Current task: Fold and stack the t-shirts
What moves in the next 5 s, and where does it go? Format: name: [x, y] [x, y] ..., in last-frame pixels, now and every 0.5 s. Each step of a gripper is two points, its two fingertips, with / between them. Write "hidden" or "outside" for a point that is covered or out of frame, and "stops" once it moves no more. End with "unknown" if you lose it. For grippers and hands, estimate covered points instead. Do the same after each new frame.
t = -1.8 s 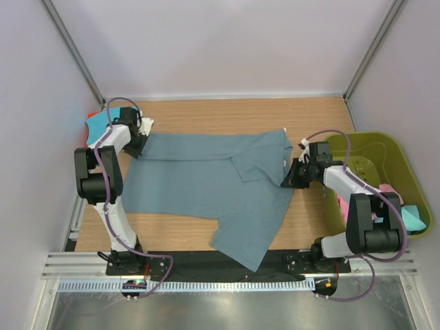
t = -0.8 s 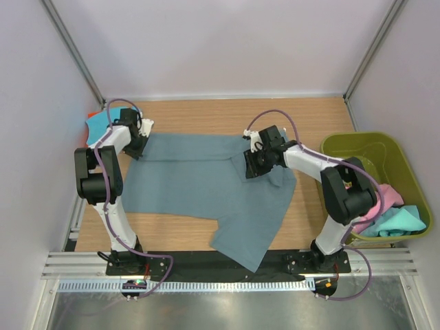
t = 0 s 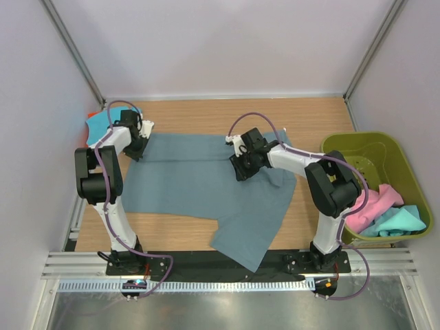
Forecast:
robot's left gripper: [137, 160]/[138, 160] [138, 160]/[138, 160] [138, 160]/[138, 160] [138, 159]/[138, 160] [138, 159]/[138, 160] [138, 160]/[138, 160] [138, 159]/[138, 159] [138, 159]/[138, 159] [138, 159]/[138, 159] [138, 158]/[138, 158] [131, 134]/[152, 139]
robot's right gripper: [238, 179]/[243, 176] [241, 179]/[243, 178] [243, 179]/[243, 179] [237, 179]/[237, 179] [234, 181]/[237, 179] [237, 181]/[242, 176] [238, 182]/[242, 178] [239, 181]/[240, 180] [234, 183]/[236, 181] [240, 163]/[249, 159] [258, 146]/[269, 144]

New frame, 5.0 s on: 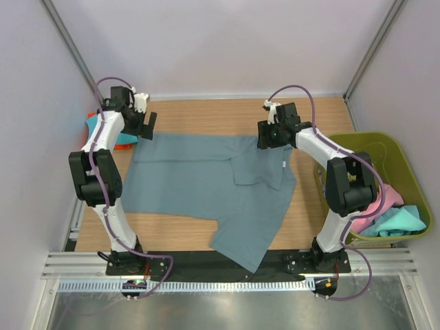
grey-blue t-shirt: [219, 184] [219, 184] [221, 182] [227, 167] [228, 164] stops
robot's left gripper: [131, 134]/[152, 138] [143, 138]/[163, 141] [152, 147]/[170, 148] [161, 135]/[179, 139] [160, 128]/[178, 132] [145, 106]/[169, 105] [138, 170]/[161, 172] [128, 171]/[151, 176] [127, 168]/[150, 172] [122, 169]/[145, 172] [125, 182]/[143, 178]
robot's right gripper: [258, 146]/[269, 144] [259, 152]/[270, 151] [265, 148]/[276, 148] [271, 135]/[282, 134] [271, 128]/[283, 127] [270, 148]/[282, 139] [271, 223]/[271, 209] [273, 235]/[269, 221] [270, 244]/[265, 233] [271, 243]/[268, 236] [268, 236]/[268, 236]

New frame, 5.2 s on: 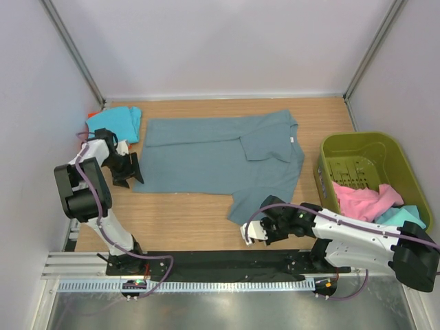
grey-blue t-shirt: [228, 164] [228, 164] [228, 164] [227, 163] [226, 161] [222, 152] [223, 147] stops
robot's left gripper: [130, 187]/[143, 182] [134, 189]/[143, 185] [134, 190]/[139, 188] [136, 189]/[137, 189] [135, 186]/[135, 186] [128, 163]/[128, 163] [131, 157]/[131, 157] [140, 144]/[140, 144] [140, 148]/[145, 147] [143, 149]/[148, 148] [147, 149]/[147, 149]
robot's right gripper: [268, 234]/[268, 234] [268, 233]/[268, 233] [267, 231]/[267, 231] [268, 228]/[268, 228] [269, 214]/[269, 214] [273, 171]/[273, 171] [283, 138]/[283, 138] [283, 119]/[284, 118] [279, 117]/[280, 117] stops

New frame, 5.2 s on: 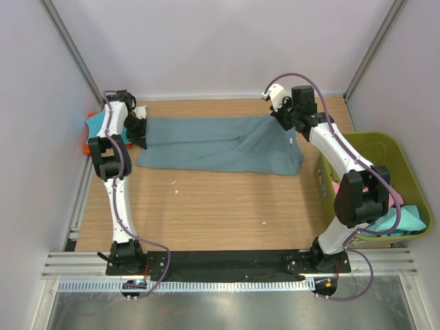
grey-blue t-shirt: [223, 144] [223, 144] [223, 144] [222, 142] [222, 140] [221, 139] [221, 140] [221, 140] [220, 143] [219, 152] [219, 153]
robot's left gripper: [146, 148]/[146, 148] [144, 144]/[144, 144] [143, 149]/[144, 149] [143, 145]/[143, 145] [140, 141]/[140, 141] [140, 130]/[145, 130] [145, 146]/[153, 146] [149, 149]/[158, 149] [148, 151]/[158, 151] [142, 170]/[153, 170] [147, 152]/[158, 153]
robot's right gripper: [280, 118]/[280, 118] [281, 117]/[281, 117] [282, 119]/[282, 119] [284, 117]/[284, 117] [289, 107]/[289, 107] [281, 113]/[288, 107] [285, 123]/[296, 118] [279, 150]/[290, 146] [282, 164]/[291, 161] [289, 183]/[298, 180] [276, 123]/[285, 119]

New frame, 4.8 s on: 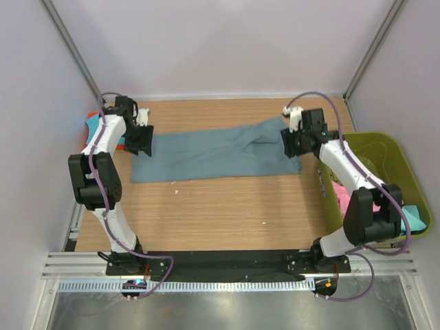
robot's left gripper: [140, 155]/[152, 155] [155, 171]/[165, 171] stops
robot's right gripper: [285, 153]/[295, 149] [260, 110]/[266, 107] [248, 126]/[254, 123] [246, 133]/[251, 131] [248, 131]/[248, 131] [238, 126]/[243, 123] [249, 108]/[257, 105] [270, 123]/[276, 122] [265, 127]/[270, 126] [266, 132]/[267, 132] [265, 116]/[265, 116]

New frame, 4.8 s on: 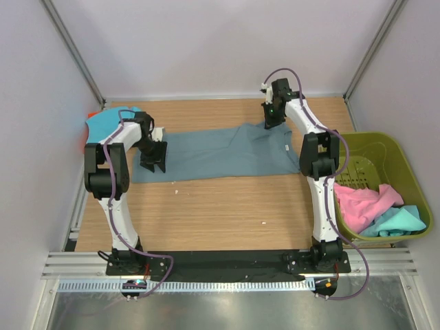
robot's left gripper: [156, 172]/[166, 171] [156, 172]/[166, 171] [156, 163]/[175, 162] [158, 154]/[177, 154] [157, 167]/[176, 167] [164, 181]/[183, 186] [184, 190]/[200, 204] [175, 183]/[187, 203] [166, 201]/[174, 218] [172, 210]/[174, 214] [184, 218]/[184, 219]
robot's right gripper: [266, 128]/[266, 128] [262, 117]/[269, 115] [260, 120]/[270, 118] [254, 135]/[266, 135] [258, 134]/[270, 136] [250, 121]/[261, 122] [244, 108]/[258, 109] [265, 103]/[281, 107] [257, 136]/[272, 139] [253, 133]/[268, 135] [256, 132]/[271, 133]

